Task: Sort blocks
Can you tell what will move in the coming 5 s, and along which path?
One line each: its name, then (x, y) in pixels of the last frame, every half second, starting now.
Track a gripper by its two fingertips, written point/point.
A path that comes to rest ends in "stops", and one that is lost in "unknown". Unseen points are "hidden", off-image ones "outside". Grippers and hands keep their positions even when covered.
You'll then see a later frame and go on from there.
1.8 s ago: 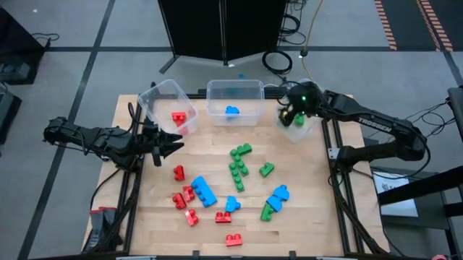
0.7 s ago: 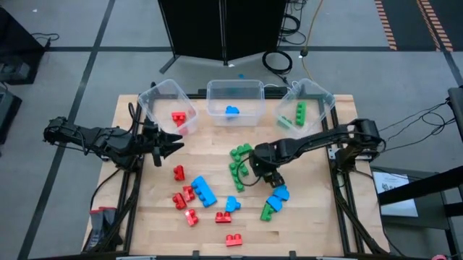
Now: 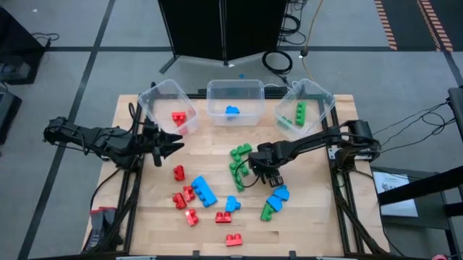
small green block: hidden (266, 131) hidden hidden hidden (295, 118) stops
small blue block: (281, 193) (281, 193) (281, 193) (281, 193) (281, 193) (281, 193) (281, 193) (279, 191) (276, 188) (272, 185) hidden
robot's right gripper: (267, 171)/(265, 165) (264, 132)/(267, 125) (295, 97)/(302, 92) (290, 104)/(296, 100) (290, 103)/(300, 95) (280, 151)/(282, 141) (285, 189)/(288, 178) (286, 197)/(288, 185) (279, 191)/(283, 178) (271, 189)/(272, 175) (269, 190)/(270, 177)

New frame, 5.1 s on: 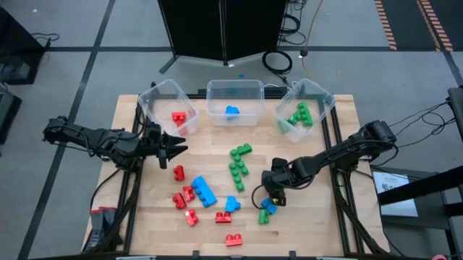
small blue block: hidden (300, 181) hidden hidden hidden (310, 183) (311, 185) (275, 160) (251, 120) (238, 89) (244, 101)
robot's right gripper: (269, 192)/(270, 179) (269, 193)/(270, 180) (279, 182)/(281, 169) (307, 182)/(313, 171) (306, 185)/(310, 169) (305, 185)/(310, 172) (305, 183)/(307, 177) (269, 167)/(272, 161) (243, 94)/(248, 90) (231, 88)/(236, 85) (226, 92)/(235, 83)

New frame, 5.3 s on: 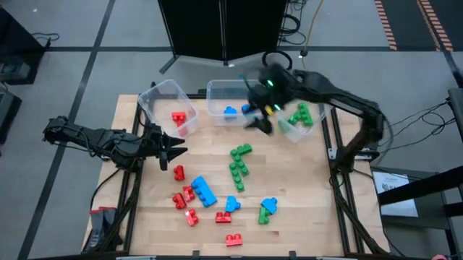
small blue block: (269, 205) (269, 205) (269, 205) hidden hidden hidden hidden hidden (252, 159) (245, 100) hidden
robot's right gripper: (244, 129)/(243, 116) (273, 187)/(273, 172) (279, 202)/(275, 188) (275, 213)/(268, 200) (275, 210)/(266, 193) (266, 208)/(258, 191) (267, 205)/(263, 193) (266, 197)/(265, 191) (250, 161)/(251, 156) (240, 103)/(243, 99) (236, 94)/(240, 91)

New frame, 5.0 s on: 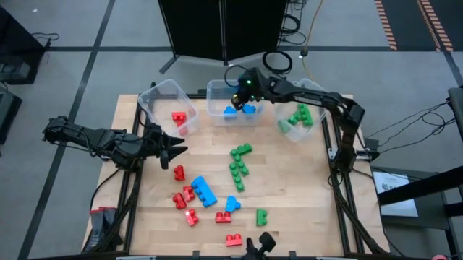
small red block: (224, 217) (224, 217) (224, 217) (224, 217) (224, 217) hidden hidden hidden hidden hidden (186, 111)
small blue block: (232, 204) (232, 204) (232, 204) (232, 204) (232, 204) hidden hidden hidden hidden (235, 193) (235, 193)
robot's right gripper: (236, 94)/(240, 91) (231, 94)/(239, 87) (211, 124)/(211, 113) (218, 190)/(213, 177) (218, 220)/(213, 207) (215, 227)/(214, 213) (219, 223)/(219, 209) (227, 218)/(228, 210) (218, 197)/(218, 189) (196, 139)/(198, 132) (181, 112)/(184, 106)

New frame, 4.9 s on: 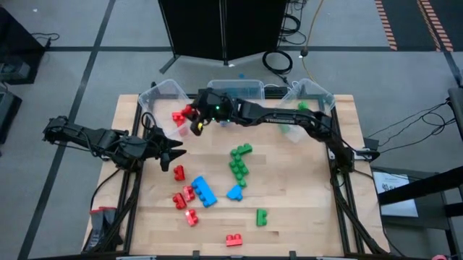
small red block: (179, 173) (179, 173) (179, 173) (179, 173) (179, 173) (179, 173) (180, 173) (183, 174) (186, 175) (195, 165) (201, 140)
robot's left gripper: (182, 144)/(186, 151) (182, 144)/(185, 151) (182, 144)/(185, 151) (182, 144)/(185, 151) (170, 153)/(175, 158) (175, 165)/(182, 168) (175, 168)/(183, 169) (176, 175)/(184, 176) (179, 177)/(186, 178) (192, 168)/(198, 169) (205, 131)/(209, 137)
robot's right gripper: (183, 113)/(186, 107) (175, 110)/(178, 104) (177, 106)/(180, 100) (177, 107)/(183, 97) (192, 105)/(195, 91) (225, 108)/(228, 94) (230, 120)/(233, 106) (231, 121)/(233, 106) (232, 122)/(235, 108) (237, 118)/(239, 103) (244, 120)/(241, 103)

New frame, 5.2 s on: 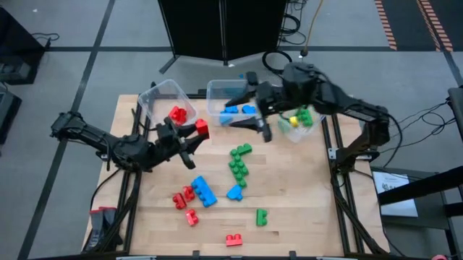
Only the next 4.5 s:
small red block: (203, 129) (203, 129) (203, 129) (203, 129) (203, 128) (203, 127) (203, 129) (204, 127) (212, 104) (204, 85)
robot's left gripper: (202, 124)/(206, 131) (202, 124)/(206, 131) (202, 123)/(206, 131) (202, 123)/(206, 131) (202, 123)/(206, 130) (202, 121)/(207, 129) (204, 123)/(208, 131) (205, 126)/(212, 141) (195, 119)/(207, 134) (194, 145)/(196, 163)
robot's right gripper: (228, 123)/(225, 105) (203, 134)/(198, 117) (206, 132)/(200, 113) (201, 131)/(198, 109) (198, 132)/(195, 113) (196, 132)/(194, 119) (197, 131)/(195, 122) (197, 129)/(195, 120) (204, 104)/(205, 95) (199, 81)/(202, 75)

